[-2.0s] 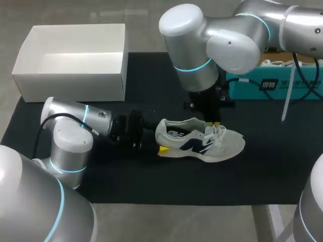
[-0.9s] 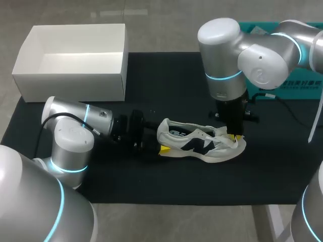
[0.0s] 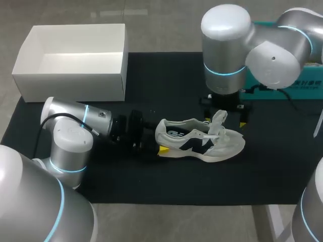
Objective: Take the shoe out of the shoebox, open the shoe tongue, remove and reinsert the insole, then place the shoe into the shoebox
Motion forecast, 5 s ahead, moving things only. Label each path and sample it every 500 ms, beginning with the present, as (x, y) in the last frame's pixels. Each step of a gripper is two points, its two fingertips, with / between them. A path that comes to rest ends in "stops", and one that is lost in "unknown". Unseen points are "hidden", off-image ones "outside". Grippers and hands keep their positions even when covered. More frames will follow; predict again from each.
right gripper: (208, 123)/(241, 127) (193, 117)/(225, 113) (186, 123)/(209, 114) (190, 125)/(204, 111) (194, 124)/(203, 106) (198, 120)/(205, 102) (196, 120)/(202, 102) (189, 125)/(195, 106) (184, 131)/(190, 111) (183, 134)/(189, 115) (183, 136)/(189, 116)

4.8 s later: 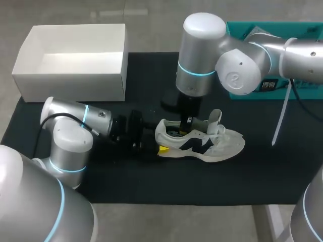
black insole: (196, 140) (196, 140) (196, 140) (196, 140) (196, 140) (196, 140) (196, 140) (197, 140) (198, 139) (200, 137) (201, 136)
right gripper: (183, 136)/(189, 116) (184, 137)/(190, 117) (186, 140)/(191, 120) (185, 143)/(189, 124) (184, 143)/(188, 125) (183, 143)/(187, 127) (185, 144)/(188, 131) (188, 142)/(190, 134) (191, 136)/(193, 130) (196, 133)/(197, 127) (197, 130)/(198, 124)

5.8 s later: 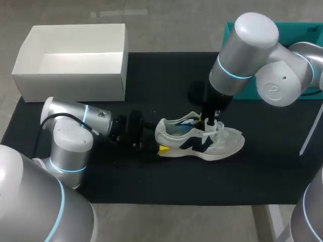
black insole: (203, 133) (203, 131) (201, 127) (195, 125) (189, 124) (186, 124) (185, 125) (185, 125) (185, 125) (184, 124) (180, 117)
right gripper: (199, 125)/(199, 120) (199, 123)/(199, 118) (197, 117)/(196, 114) (188, 114)/(187, 111) (180, 112)/(179, 109) (176, 113)/(177, 108) (178, 115)/(178, 107) (177, 114)/(177, 106) (175, 115)/(175, 106) (174, 112)/(175, 107) (169, 102)/(171, 98)

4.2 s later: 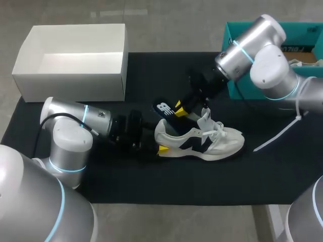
black insole: (185, 125) (183, 121) (178, 113) (177, 104) (177, 96) (176, 87) (170, 73) (173, 70) (186, 81) (193, 89) (199, 96)
right gripper: (175, 114)/(175, 107) (172, 108)/(173, 104) (167, 97)/(169, 93) (166, 88)/(168, 84) (166, 79)/(167, 75) (165, 70)/(167, 66) (164, 56)/(166, 51) (169, 52)/(172, 48) (183, 62)/(186, 58) (194, 69)/(197, 65) (204, 77)/(207, 72)

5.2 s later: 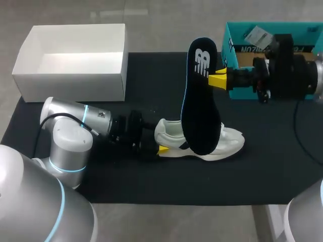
black insole: (201, 99) (198, 102) (195, 106) stops
left gripper: (169, 148)/(169, 129) (169, 148)/(169, 129) (169, 148)/(169, 129) (169, 149)/(169, 128) (169, 150)/(169, 128) (171, 150)/(171, 127) (170, 150)/(171, 125) (169, 149)/(169, 124) (168, 148)/(168, 123) (166, 145)/(167, 120) (165, 141)/(167, 118)
right gripper: (208, 79)/(211, 74) (205, 82)/(208, 77) (202, 85)/(205, 80) stops

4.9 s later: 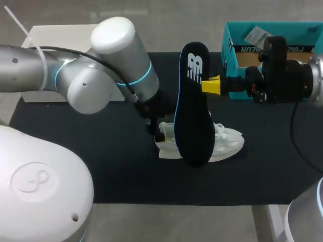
white sneaker: (199, 140) (199, 140) (199, 140) (199, 140) (199, 140) (199, 140) (199, 140) (200, 140) (199, 136) (195, 123) (191, 113)
left gripper: (166, 142)/(167, 118) (165, 141)/(167, 117) (166, 139)/(168, 116) (170, 134)/(171, 112) (181, 130)/(183, 108) (186, 131)/(188, 111) (190, 133)/(191, 115) (191, 130)/(192, 120) (192, 124)/(192, 120) (189, 111)/(190, 107) (187, 100)/(188, 97)

